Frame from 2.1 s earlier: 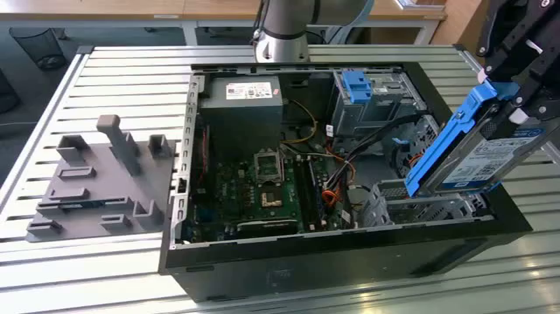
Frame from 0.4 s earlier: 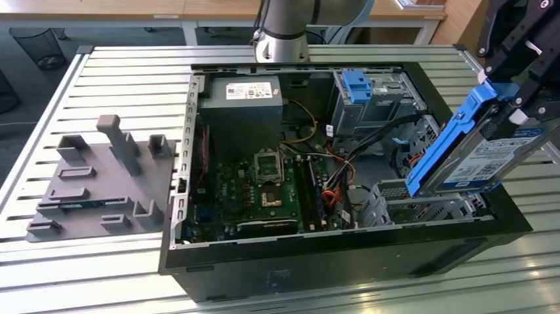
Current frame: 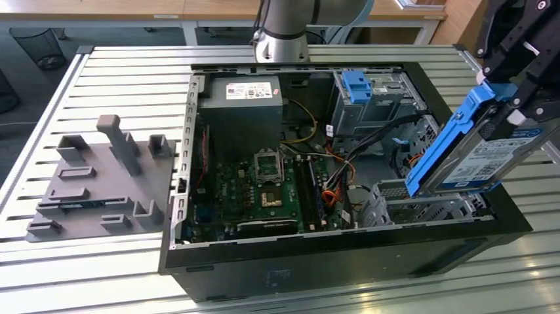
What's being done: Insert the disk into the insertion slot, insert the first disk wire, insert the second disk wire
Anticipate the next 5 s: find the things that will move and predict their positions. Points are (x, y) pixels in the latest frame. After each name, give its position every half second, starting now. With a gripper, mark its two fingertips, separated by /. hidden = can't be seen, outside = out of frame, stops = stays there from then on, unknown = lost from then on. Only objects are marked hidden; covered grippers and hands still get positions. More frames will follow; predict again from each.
hard disk in blue caddy: (486, 142) (479, 142) (474, 143) (469, 143) (465, 144) (461, 145) (457, 145) (455, 146) (453, 148) stops
gripper: (473, 111)/(489, 132) (467, 112)/(482, 133) (459, 113)/(473, 133) (454, 114)/(467, 133) (449, 114)/(462, 134) (443, 116)/(455, 135) (439, 117)/(451, 136) (437, 118)/(448, 137) (435, 121)/(446, 140) stops

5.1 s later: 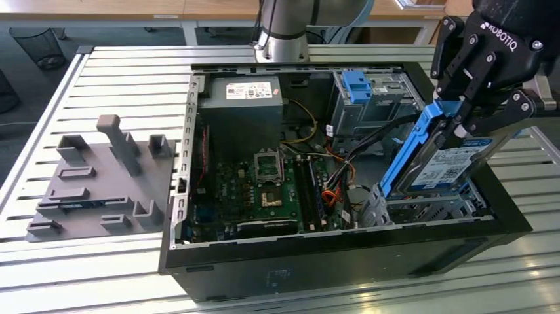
hard disk in blue caddy: (451, 151) (450, 152) (449, 154) (447, 156) (446, 158) (444, 160) (442, 162) (441, 164) (439, 166) (438, 168) (436, 170)
gripper: (433, 124)/(444, 143) (432, 126)/(443, 145) (430, 128)/(441, 147) (429, 130)/(439, 149) (427, 132)/(438, 151) (426, 134)/(436, 153) (424, 137)/(435, 155) (423, 139)/(433, 157) (422, 141)/(432, 159) (421, 143)/(430, 161) (419, 145)/(429, 163)

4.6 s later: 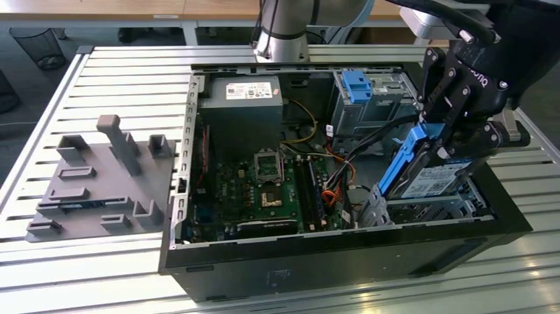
hard disk in blue caddy: (437, 168) (436, 170) (435, 172) (433, 174) (432, 176) (430, 178) (429, 180) (428, 181) (427, 183) (426, 185) (424, 187)
gripper: (420, 143)/(430, 162) (419, 146)/(428, 164) (417, 148)/(427, 166) (416, 150)/(425, 168) (415, 152)/(424, 170) (414, 154)/(423, 172) (413, 156)/(421, 174) (411, 157)/(420, 175) (410, 159)/(419, 177) (409, 161)/(417, 179) (408, 163)/(416, 181)

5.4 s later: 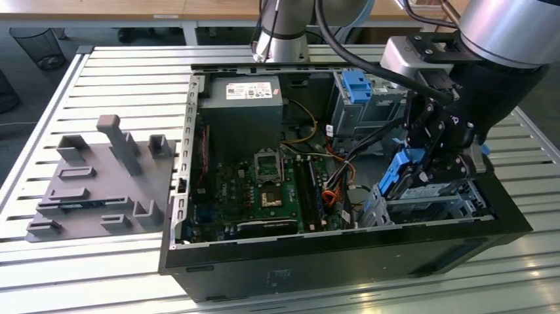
hard disk in blue caddy: (423, 188) (422, 190) (421, 191) (420, 193) (419, 194) (418, 196) (417, 197) (413, 201) (410, 205) (407, 209) (406, 210)
gripper: (407, 165)/(415, 183) (406, 166)/(414, 184) (405, 168)/(413, 186) (404, 169)/(412, 187) (403, 171)/(411, 188) (402, 172)/(410, 190) (401, 174)/(409, 192) (400, 176)/(407, 193) stops

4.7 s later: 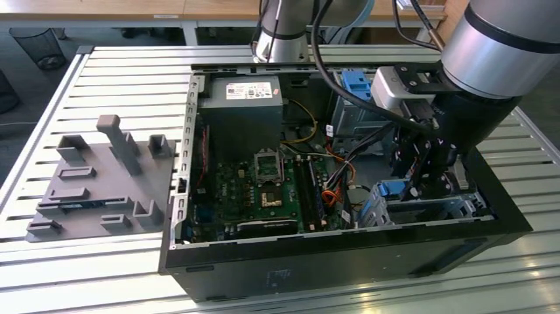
gripper: (398, 176)/(407, 197) (398, 177)/(407, 196) (402, 183)/(404, 188) (403, 184)/(404, 185) (404, 184)/(404, 184) (404, 183)/(404, 184) (404, 183)/(404, 183) (405, 183)/(405, 183) (407, 183)/(407, 183) (412, 182)/(412, 182) (413, 180)/(414, 181)

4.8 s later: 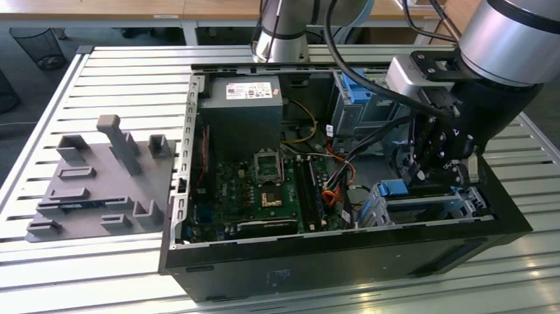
gripper: (412, 182)/(413, 182) (415, 177)/(416, 178) (419, 173)/(419, 173) (422, 171)/(422, 172) (431, 170)/(431, 171) (438, 168)/(438, 169) (439, 167)/(439, 168) (438, 168)/(438, 168) (437, 168)/(437, 168) (436, 165)/(436, 166) (433, 161)/(433, 161)

